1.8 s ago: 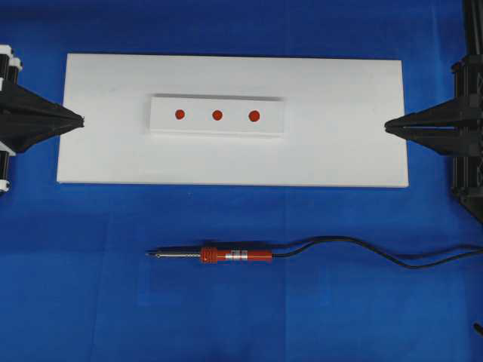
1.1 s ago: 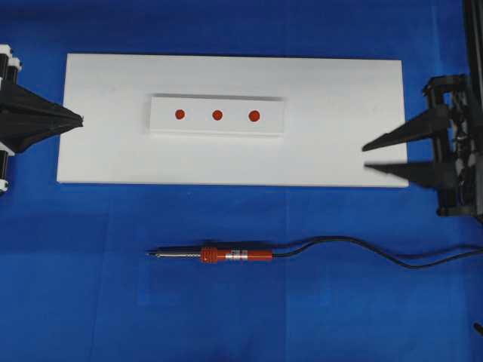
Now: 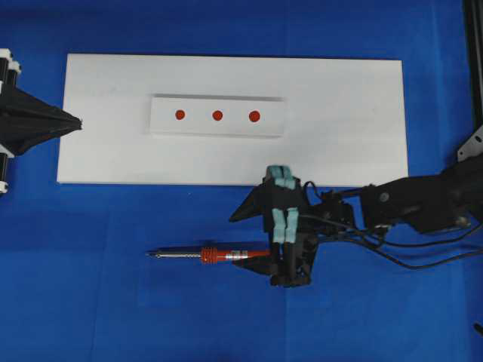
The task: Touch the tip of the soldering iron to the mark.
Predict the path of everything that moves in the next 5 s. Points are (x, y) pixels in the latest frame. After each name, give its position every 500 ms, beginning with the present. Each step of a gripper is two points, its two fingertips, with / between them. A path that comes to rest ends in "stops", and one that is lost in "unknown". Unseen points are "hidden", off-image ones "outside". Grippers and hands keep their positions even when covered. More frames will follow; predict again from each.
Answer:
red-handled soldering iron: (211, 255) (211, 255) (210, 254) (211, 250) (226, 238) (232, 205) (240, 136) (248, 76) (250, 77) (271, 90) (272, 91)
robot's right gripper: (235, 266)/(236, 219) (224, 274)/(229, 231) (225, 259)/(225, 253) (225, 256)/(225, 250) (246, 242)/(246, 235) (249, 222)/(249, 215) (260, 125)/(261, 118) (264, 85)/(265, 78) (265, 86)/(266, 79) (286, 98)/(287, 92) (286, 99)/(287, 93)

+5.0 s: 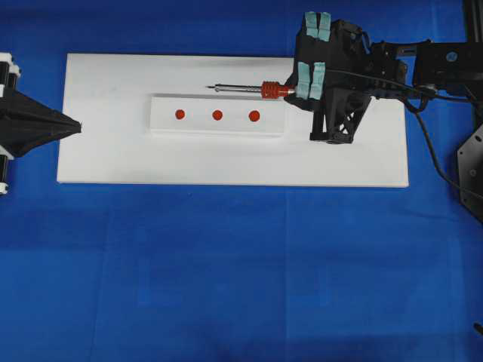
red-handled soldering iron: (272, 90) (269, 93) (269, 94) (251, 103) (237, 111) (236, 112) (235, 112) (237, 111) (241, 109) (255, 104) (270, 100)
robot's right gripper: (286, 99)/(287, 93) (284, 102)/(285, 95) (283, 102)/(284, 95) (263, 109)/(264, 102) (248, 118)/(249, 112) (249, 119)/(250, 112) (250, 119)/(251, 113) (250, 119)/(251, 113) (251, 110)/(252, 103) (256, 99)/(257, 92) (272, 102)/(273, 96)

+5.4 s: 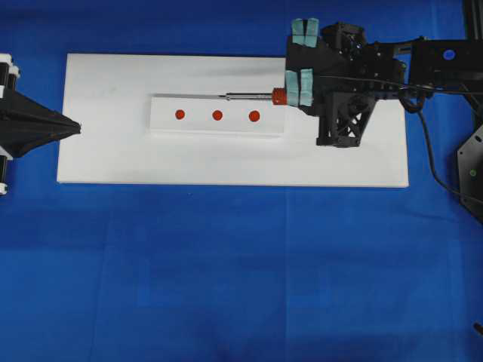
red-handled soldering iron: (282, 97) (285, 97) (285, 97) (283, 100) (277, 107) (274, 112) (274, 112) (275, 112) (277, 107) (282, 99) (287, 91)
robot's right gripper: (297, 105)/(298, 98) (300, 105)/(301, 98) (300, 105)/(301, 99) (300, 106)/(301, 99) (290, 117)/(291, 111) (291, 120)/(292, 113) (291, 120)/(292, 113) (291, 120)/(292, 114) (292, 119)/(293, 113) (299, 102)/(300, 96) (302, 99)/(304, 92)

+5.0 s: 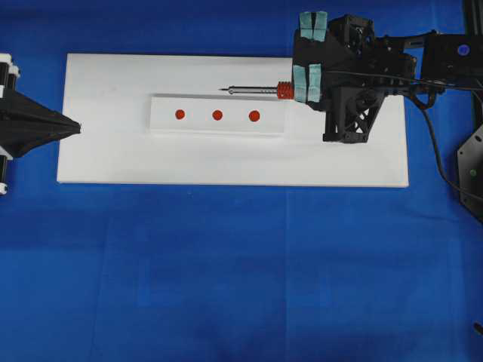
red-handled soldering iron: (287, 90) (303, 93) (324, 96) (326, 96) (327, 96) (322, 101) (316, 108) (312, 115) (312, 115) (315, 109) (317, 103)
robot's right gripper: (302, 99)/(304, 92) (310, 99)/(311, 92) (340, 104)/(341, 97) (342, 104)/(343, 97) (342, 104)/(343, 97) (340, 106)/(341, 99) (327, 121)/(328, 115) (329, 123)/(330, 117) (329, 123)/(330, 117) (329, 123)/(330, 117) (332, 112)/(333, 105)

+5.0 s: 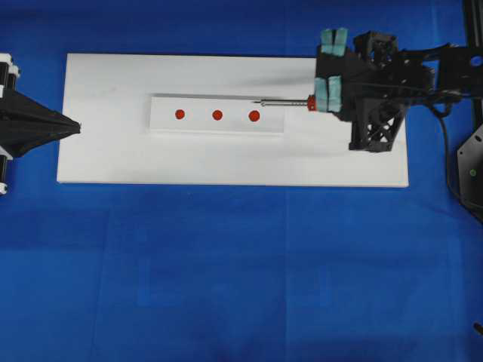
red-handled soldering iron: (317, 103) (321, 102) (325, 101) (323, 166) (317, 236) (286, 243) (232, 242) (212, 241) (208, 253) (203, 261) (201, 261)
robot's right gripper: (332, 112)/(333, 105) (342, 100)/(343, 93) (341, 104)/(343, 97) (340, 174)/(341, 167) (335, 248)/(335, 241) (313, 250)/(314, 243) (238, 253)/(239, 246) (226, 250)/(227, 243) (224, 261)/(225, 254) (219, 268)/(220, 261) (220, 275)/(223, 250)

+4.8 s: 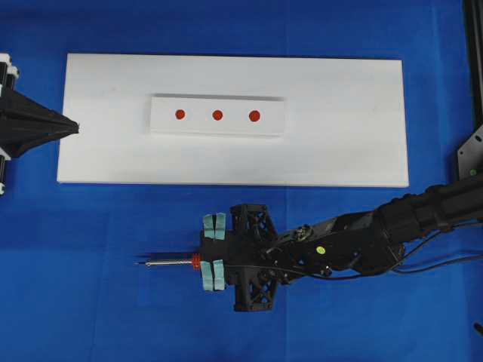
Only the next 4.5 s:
robot's right gripper: (220, 267)/(221, 261) (220, 285)/(226, 238) (226, 263)/(235, 211) (222, 214)/(233, 164) (239, 158)/(254, 109) (327, 141)/(342, 88) (403, 133)/(415, 80) (405, 153)/(412, 103) (405, 155)/(411, 104) unknown

